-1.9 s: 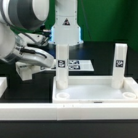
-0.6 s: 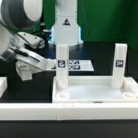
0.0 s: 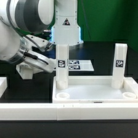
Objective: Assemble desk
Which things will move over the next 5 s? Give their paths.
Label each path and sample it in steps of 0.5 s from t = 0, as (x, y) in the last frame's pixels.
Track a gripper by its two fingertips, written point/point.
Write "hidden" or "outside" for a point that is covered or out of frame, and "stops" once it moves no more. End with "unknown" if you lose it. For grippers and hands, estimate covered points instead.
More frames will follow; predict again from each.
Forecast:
white desk leg: (41, 66) (42, 66) (42, 63) (41, 50) (40, 52) (39, 50) (35, 49) (31, 49) (46, 50) (75, 52) (105, 51)
gripper: (30, 62)/(44, 67) (33, 63)/(42, 66) (34, 60)/(40, 62) (33, 46)/(40, 47) (31, 49)/(39, 50) (32, 40)/(40, 40) (28, 43)/(37, 43) (27, 36)/(38, 36) (44, 35)/(57, 35) (62, 37)/(75, 37) (105, 37)/(118, 37)

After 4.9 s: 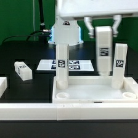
white desk leg: (104, 51) (110, 51) (124, 63) (129, 64) (135, 67) (136, 68) (134, 69) (133, 70) (133, 71) (131, 72) (129, 72)
white desk top: (95, 92) (95, 92) (95, 92) (95, 92) (95, 92) (95, 92) (95, 92) (95, 92) (95, 92) (94, 91) (91, 91)
gripper: (97, 37)/(110, 36) (104, 37)/(117, 36) (117, 47)/(130, 47) (121, 49)/(133, 49) (131, 51)/outside (133, 52)/outside (131, 53)/outside (130, 55)/outside (129, 56)/outside (127, 57)/outside (117, 57)/outside

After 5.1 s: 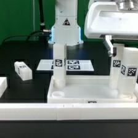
white desk leg: (60, 63) (60, 63) (60, 63) (60, 63) (60, 63) (60, 63) (59, 63) (60, 63) (62, 62) stops
gripper: (117, 56)/outside (119, 45)/outside (119, 44)/outside (117, 49)/outside (117, 53)/outside (119, 55)/outside (124, 55)/(136, 55) (124, 55)/(137, 56) (127, 55)/(137, 57) (122, 54)/outside (115, 54)/outside

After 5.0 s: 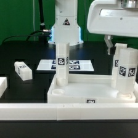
gripper: (115, 54)/outside (117, 56)/outside (117, 56)/outside (124, 56)/(135, 56) (121, 56)/(134, 58) (122, 56)/(134, 58) (125, 57)/(133, 59) (127, 57)/(131, 59) (123, 55)/(137, 61) (118, 57)/outside (115, 58)/outside

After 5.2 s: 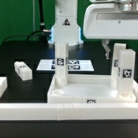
gripper: (114, 58)/outside (116, 59)/outside (121, 59)/(134, 59) (123, 58)/(134, 60) (127, 58)/(133, 61) (122, 57)/(137, 62) (118, 57)/outside (116, 58)/outside (116, 59)/outside (123, 59)/(136, 59) (123, 58)/(135, 60)

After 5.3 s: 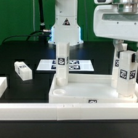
gripper: (124, 59)/(134, 61) (126, 59)/(134, 61) (118, 57)/outside (115, 59)/outside (115, 60)/outside (121, 60)/outside (125, 60)/outside (125, 60)/(137, 61) (126, 60)/(135, 62) (123, 59)/(137, 64) (116, 59)/outside

